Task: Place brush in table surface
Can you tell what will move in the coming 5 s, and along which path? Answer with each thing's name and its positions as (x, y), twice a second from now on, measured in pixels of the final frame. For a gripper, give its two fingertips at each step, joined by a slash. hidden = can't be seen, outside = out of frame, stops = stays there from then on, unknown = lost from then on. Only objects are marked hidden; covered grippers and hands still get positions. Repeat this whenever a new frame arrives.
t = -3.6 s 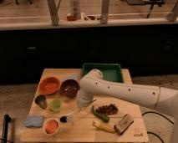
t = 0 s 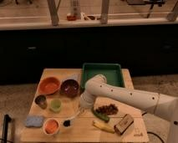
white dish brush with black bristles: (72, 119) (72, 122) (76, 126) (78, 127) stops
robot gripper: (80, 111)/(82, 113) (78, 111)/(84, 114) (71, 107)/(87, 118) (70, 105)/(88, 119) stops

